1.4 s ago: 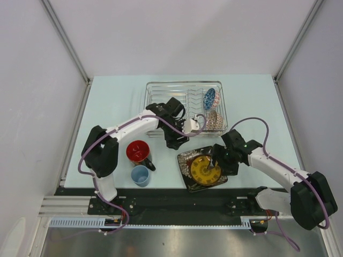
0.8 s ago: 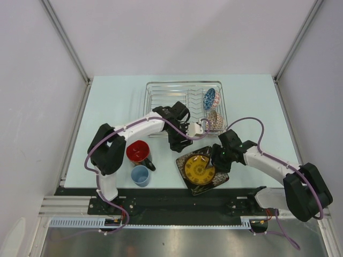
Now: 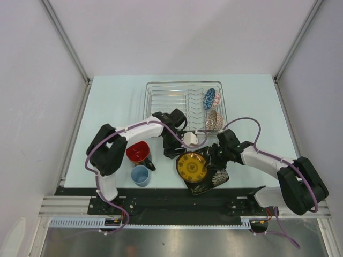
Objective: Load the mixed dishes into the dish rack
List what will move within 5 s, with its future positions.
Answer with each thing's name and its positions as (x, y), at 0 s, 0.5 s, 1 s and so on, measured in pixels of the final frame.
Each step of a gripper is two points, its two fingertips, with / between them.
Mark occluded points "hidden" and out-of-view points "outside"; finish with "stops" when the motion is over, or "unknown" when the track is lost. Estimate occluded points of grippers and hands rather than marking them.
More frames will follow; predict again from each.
round yellow plate: (192, 167) (192, 167) (193, 167) (194, 167) (195, 165) (195, 164) (195, 155) (195, 139) (199, 73) hidden hidden
robot's left gripper: (174, 148)/(173, 158) (174, 152)/(172, 163) (178, 157)/(176, 167) (177, 159)/(175, 169) (178, 160)/(177, 170) (179, 158)/(178, 168) (180, 154)/(180, 163) (170, 115)/(173, 126) (152, 104)/(157, 112) stops
robot's right gripper: (205, 167)/(208, 168) (204, 165)/(208, 167) (205, 164)/(209, 167) (203, 162)/(208, 165) (206, 161)/(209, 162) (203, 156)/(206, 157) (204, 158)/(204, 158) (203, 145)/(204, 145) (211, 64)/(212, 63) (196, 62)/(196, 61) (194, 89)/(194, 89)

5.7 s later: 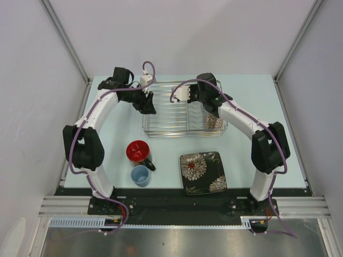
robot's left gripper: (151, 107)/(156, 112) (151, 107)/(156, 112) (150, 107)/(155, 112) (150, 107)/(155, 112) (150, 107)/(155, 112) (150, 107)/(155, 112) (150, 107)/(155, 112) (149, 107)/(155, 113) (159, 113)/(163, 122) (172, 135)/(173, 145) (175, 149)/(175, 160)
robot's right gripper: (195, 86)/(195, 86) (194, 89)/(194, 89) (195, 91)/(195, 90) (194, 91)/(195, 91) (195, 92)/(195, 92) (193, 98)/(197, 85) (195, 96)/(202, 80) (200, 92)/(213, 77) (211, 115)/(228, 114) (215, 163)/(229, 169) (215, 174)/(225, 180)

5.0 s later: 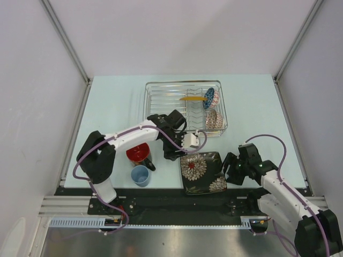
black square floral plate: (203, 173) (202, 172) (201, 172) (198, 170) (199, 168) (203, 153) (190, 98) (188, 99) (191, 106) (193, 111) (195, 113)
robot's left gripper: (175, 149)/(174, 160) (176, 154)/(175, 164) (177, 157)/(176, 168) (176, 156)/(175, 167) (180, 154)/(179, 165) (168, 92)/(174, 104) (151, 104)/(157, 112) (146, 107)/(152, 114) stops
robot's right gripper: (216, 174)/(225, 180) (212, 171)/(220, 177) (211, 170)/(218, 175) (204, 169)/(209, 172) (205, 170)/(206, 170) (211, 158)/(212, 158) (202, 81)/(204, 80) (191, 92)/(191, 90) (193, 98)/(193, 96) (197, 102)/(197, 100) (197, 104)/(197, 102)

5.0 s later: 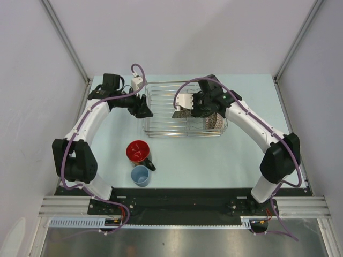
robot's left gripper: (147, 109)/(153, 115) (147, 109)/(152, 115) (146, 111)/(152, 117) (145, 111)/(151, 117) (144, 111)/(150, 117) (142, 110)/(148, 116) (131, 110)/(138, 115) (122, 118)/(129, 121) (121, 122)/(127, 125) stops
robot's right gripper: (197, 104)/(197, 102) (194, 107)/(194, 105) (193, 108)/(193, 106) (191, 123)/(192, 105) (184, 125)/(186, 107) (180, 116)/(185, 96) (150, 116)/(161, 98) (143, 128)/(153, 113) (137, 136)/(145, 123) (138, 141)/(145, 128) (142, 146)/(146, 139)

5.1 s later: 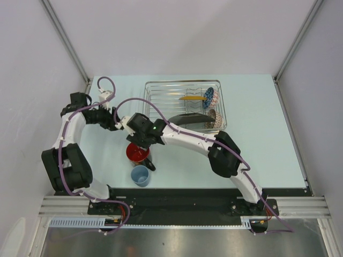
black skull mug with red interior: (139, 154) (140, 153) (143, 141) (160, 97) (164, 82) (163, 74) (162, 71) (160, 70) (159, 69) stops
robot's left gripper: (119, 122)/(126, 126) (119, 122)/(125, 126) (116, 106)/(125, 110) (122, 95)/(126, 100) (149, 96)/(150, 100) (156, 92)/(159, 95) (161, 91)/(163, 91) (163, 91)/(164, 87) (164, 90)/(165, 86) (164, 92)/(166, 89) (164, 90)/(165, 89)
robot's right gripper: (142, 146)/(146, 139) (143, 146)/(144, 144) (147, 136)/(148, 134) (163, 90)/(164, 90) (167, 80)/(168, 81) (164, 67)/(164, 67) (160, 68)/(161, 69) (158, 69)/(158, 70) (157, 67)/(157, 68) (155, 67)/(155, 68) (154, 68)/(154, 68)

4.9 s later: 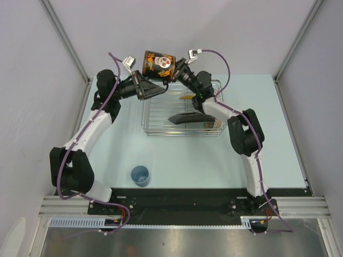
black skull mug with red interior: (159, 67) (159, 70) (158, 71) (155, 69) (147, 65) (146, 69) (158, 89) (164, 102) stops
robot's left gripper: (165, 90)/(165, 89) (163, 93)/(164, 92) (160, 92)/(160, 91) (156, 91)/(156, 90) (151, 82)/(151, 81) (151, 92)/(153, 91) (154, 105)/(156, 105) (156, 105)/(159, 106) (157, 103)/(159, 103) (157, 103)/(159, 104) (155, 108)/(160, 109)
robot's right gripper: (154, 68)/(154, 68) (155, 73)/(155, 73) (152, 77)/(152, 78) (154, 78)/(155, 81) (163, 78)/(163, 81) (186, 69)/(186, 71) (198, 71)/(202, 68) (198, 80)/(204, 81) (201, 84)/(206, 84) (201, 86)/(207, 87) (205, 84)/(210, 86)

